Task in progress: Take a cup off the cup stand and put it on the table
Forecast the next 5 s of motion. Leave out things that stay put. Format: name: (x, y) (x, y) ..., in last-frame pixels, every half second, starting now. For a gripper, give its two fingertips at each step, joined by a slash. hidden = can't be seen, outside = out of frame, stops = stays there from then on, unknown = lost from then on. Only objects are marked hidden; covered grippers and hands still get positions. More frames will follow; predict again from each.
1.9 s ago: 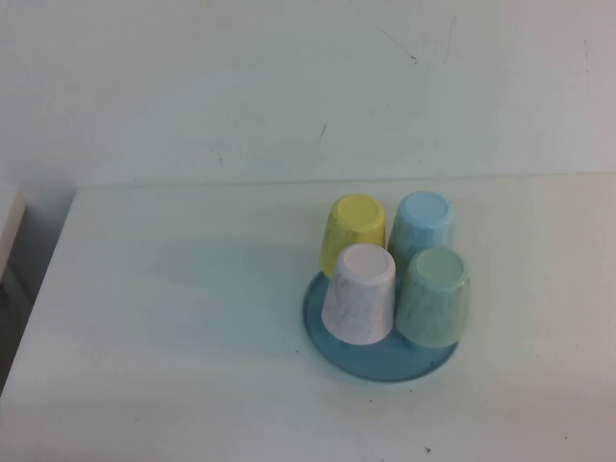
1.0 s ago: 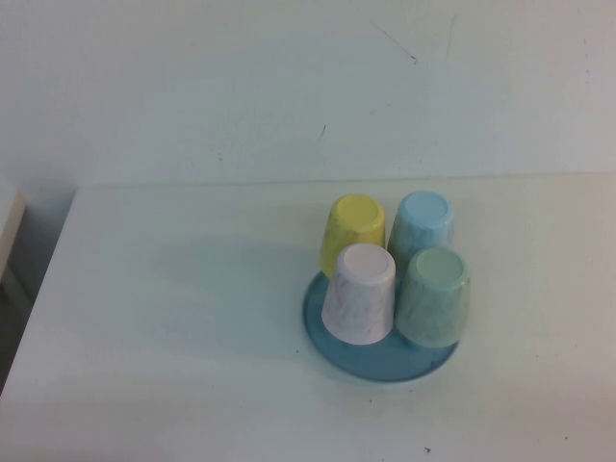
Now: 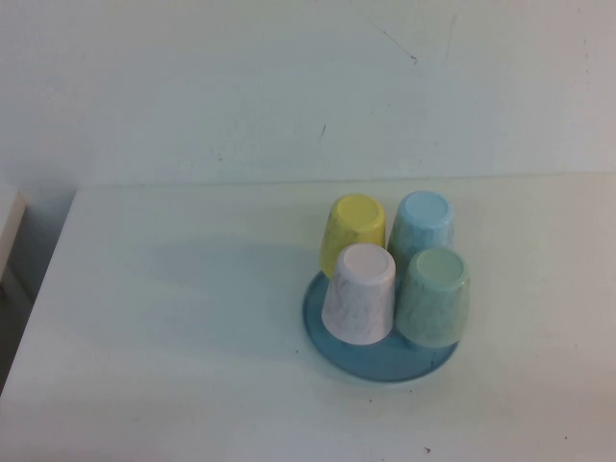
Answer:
green cup: (433, 297) (433, 297) (433, 297) (433, 297) (433, 297) (433, 297) (430, 299) (423, 304) (432, 298) (428, 301) (435, 267)
pale pink cup: (360, 295) (360, 295) (360, 295) (360, 295) (360, 295) (360, 295) (356, 293) (345, 290) (355, 294) stops
robot's right gripper: outside outside outside outside outside (516, 269)/(525, 258) (440, 284)/(463, 252) (426, 293)/(447, 261) (421, 288)/(447, 245) (425, 299)/(452, 254) (419, 316)/(446, 275)

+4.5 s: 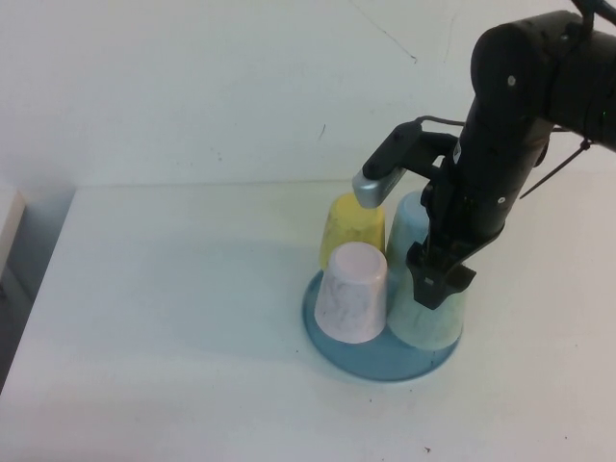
green cup: (428, 301) (435, 267) (441, 232) (444, 227) (446, 240) (446, 243) (443, 230) stops
robot's left gripper: outside outside outside outside outside outside outside outside outside (106, 366)/(106, 366) (205, 257)/(207, 257)
robot's right gripper: (425, 299)/(452, 254) (419, 316)/(446, 275) (418, 274)/(448, 235) (482, 307)/(517, 270) (474, 318)/(502, 329) (453, 208)/(455, 256) stops

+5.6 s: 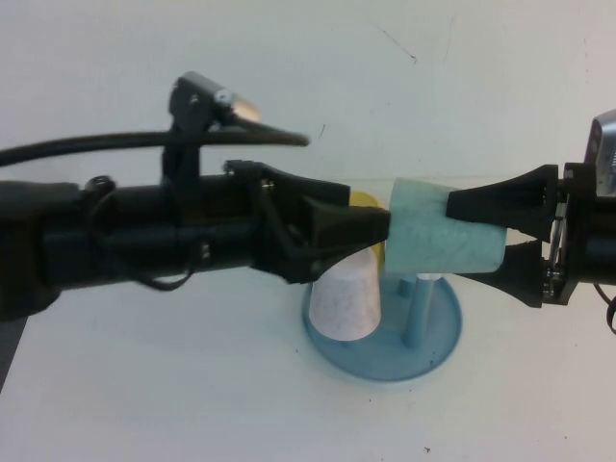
green cup: (443, 227) (443, 227) (448, 222) (447, 218) (447, 215) (447, 214) (448, 217) (413, 240) (259, 281) (192, 322) (172, 346)
robot's left gripper: (350, 198)/(382, 217) (414, 224)/(437, 232) (469, 232)/(477, 236) (479, 234)/(481, 235) (479, 236)/(480, 237) (479, 240)/(480, 241) (478, 240)/(479, 241) (452, 283)/(453, 284) (229, 319)/(230, 321) (185, 351)/(187, 353) (193, 382)/(197, 388)
robot's right gripper: (451, 208)/(452, 254) (450, 210)/(452, 252) (452, 204)/(451, 246) (454, 198)/(450, 237) (454, 201)/(450, 233) (453, 204)/(450, 234) (452, 205)/(451, 235) (506, 175)/(506, 205) (524, 192)/(530, 207) (522, 202)/(529, 214) (520, 218)/(529, 226)

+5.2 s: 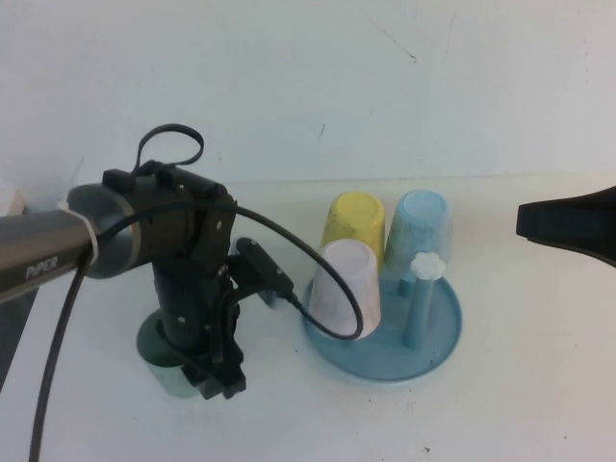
robot's left gripper: (198, 369)/(213, 392) (201, 279)/(207, 284) (212, 337)/(212, 337) (178, 437)/(178, 437) (177, 460)/(177, 460) outside outside outside outside stops
robot's right gripper: (520, 219)/(529, 226) (520, 219)/(529, 227) (521, 221)/(528, 225) (540, 191)/(540, 191) outside outside outside outside outside outside outside

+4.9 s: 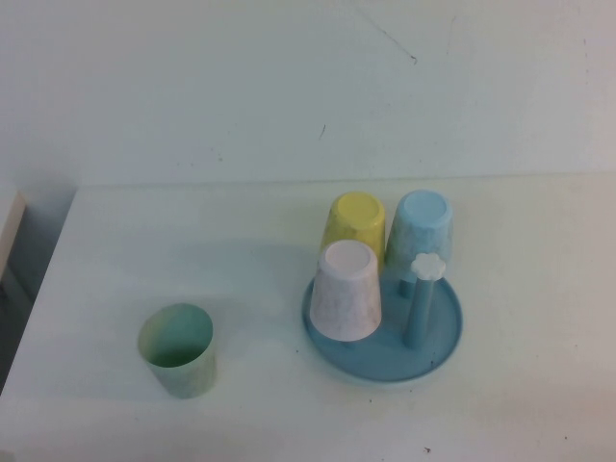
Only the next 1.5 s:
robot's left gripper: outside outside (68, 454)/(68, 454) outside

